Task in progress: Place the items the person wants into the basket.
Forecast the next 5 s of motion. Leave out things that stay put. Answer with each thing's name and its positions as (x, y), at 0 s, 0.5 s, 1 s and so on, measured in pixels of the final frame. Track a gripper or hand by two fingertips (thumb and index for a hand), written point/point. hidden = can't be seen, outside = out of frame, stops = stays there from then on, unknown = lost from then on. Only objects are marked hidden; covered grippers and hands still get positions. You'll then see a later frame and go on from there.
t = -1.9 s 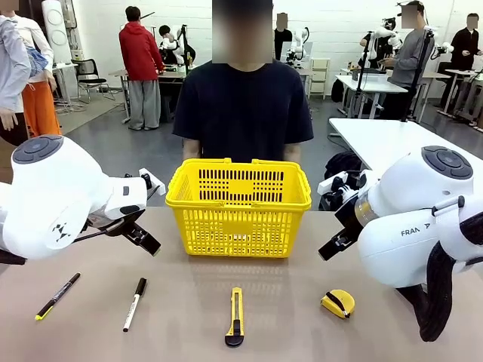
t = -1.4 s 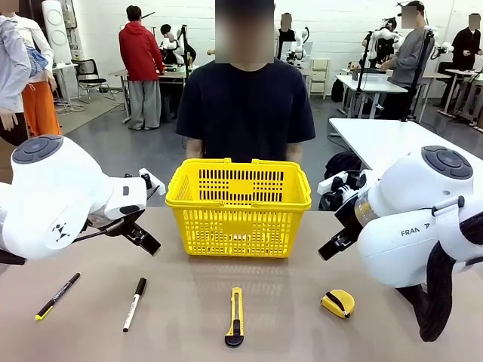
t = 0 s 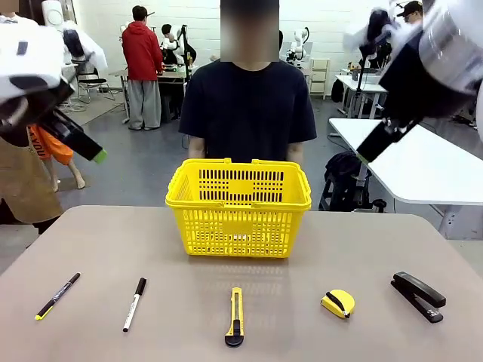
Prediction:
hand on the left: outside outside outside outside outside outside (180, 178)/(168, 181) (158, 170)/(144, 180) (151, 195)/(137, 218) (152, 205)/(141, 233) (146, 210)/(139, 237)
robot's left gripper: (101, 158)/(70, 130) (101, 152)/(69, 123) (60, 137)/(53, 122) outside outside outside outside outside outside outside outside
robot's right gripper: (401, 127)/(363, 159) (402, 134)/(365, 164) (435, 128)/(414, 139) outside outside outside stops

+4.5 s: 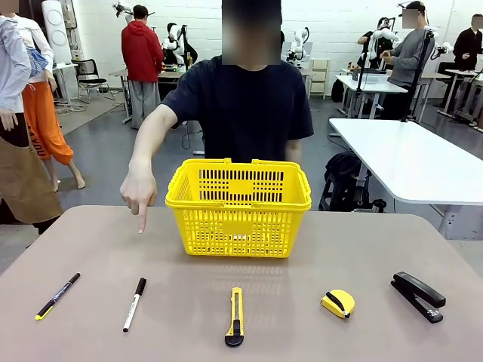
hand on the left: (152, 205)/(141, 233) (146, 210)/(139, 237) (142, 209)/(135, 236) (143, 204)/(136, 230) (149, 201)/(141, 228) (149, 201)/(140, 228) (152, 201)/(143, 228) (153, 203)/(143, 229) (152, 197)/(143, 209) outside outside
robot's left gripper: outside outside (66, 204)/(28, 188) (93, 229)/(53, 221) (95, 230)/(55, 223) (100, 236)/(61, 228) (129, 276)/(90, 264) (149, 290)/(113, 281) (151, 301)/(115, 294) (144, 308)/(122, 304) (139, 307)/(127, 305)

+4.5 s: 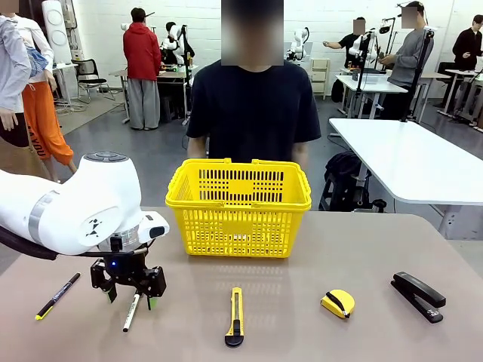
white marker with black cap: (135, 305) (135, 305) (134, 305) (123, 295) (73, 245) (59, 229) (59, 225) (82, 205) (181, 165) (217, 157) (219, 158)
robot's left gripper: (144, 308)/(122, 304) (139, 307)/(127, 305) (135, 308)/(131, 307) (133, 306)/(129, 305) (75, 247)/(70, 244) (56, 229)/(52, 226) (56, 228)/(52, 226) (84, 206)/(80, 203) (188, 164)/(187, 160) (213, 162)/(213, 159) (215, 161)/(214, 158)

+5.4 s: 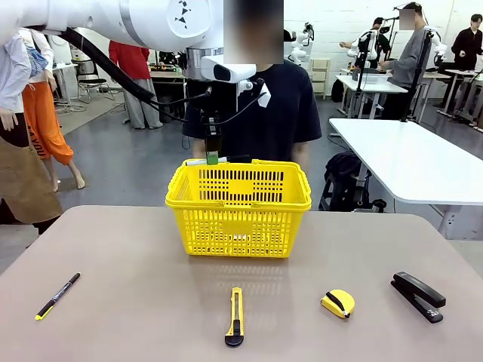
white marker with black cap: (219, 161) (214, 187) (233, 196) (235, 206) (234, 212) (234, 231) (235, 238) stops
robot's left gripper: (212, 165)/(212, 163) (210, 189)/(211, 187) (230, 198)/(230, 197) (230, 215)/(230, 213) (229, 221)/(229, 206) (229, 221)/(229, 209) (229, 221)/(229, 205) (223, 180)/(222, 164) (145, 159)/(147, 142) (135, 177)/(134, 160) (133, 172)/(132, 156)

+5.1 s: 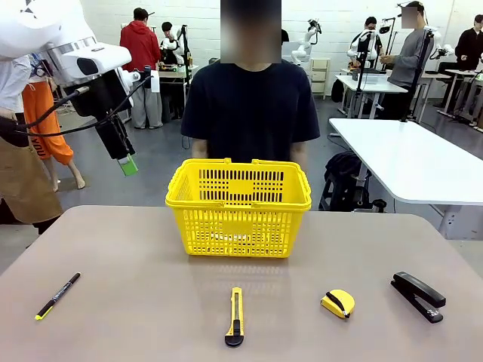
hand on the right: outside outside outside outside outside outside (349, 145)/(360, 155) (334, 195)/(341, 215) (327, 217)/(333, 242) (324, 217)/(332, 241) (322, 214)/(330, 238)
robot's left gripper: (132, 173)/(131, 156) (115, 155)/(119, 141) outside/(14, 88) outside outside outside stops

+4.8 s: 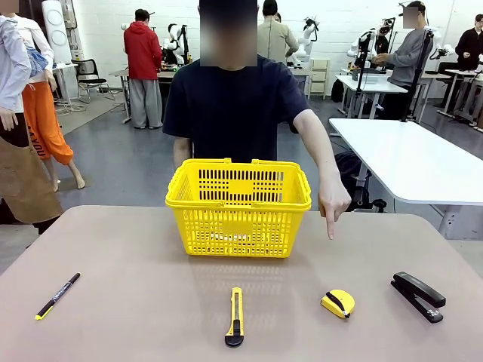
hand on the right: (323, 216)/(331, 239) (321, 213)/(329, 235) (321, 210)/(330, 232) (324, 213)/(332, 234) (327, 216)/(334, 235) (328, 218)/(335, 236) (327, 217)/(335, 237) (331, 196)/(339, 205) (315, 211)/(325, 215) outside outside
robot's right gripper: outside outside/(461, 248) (429, 253)/(407, 271) (398, 259)/(382, 281) (399, 258)/(383, 280) (377, 264)/(369, 290) (350, 279)/(334, 297) (338, 287)/(325, 309) (342, 288)/(328, 314) (339, 295)/(329, 313) (336, 299)/(331, 308)

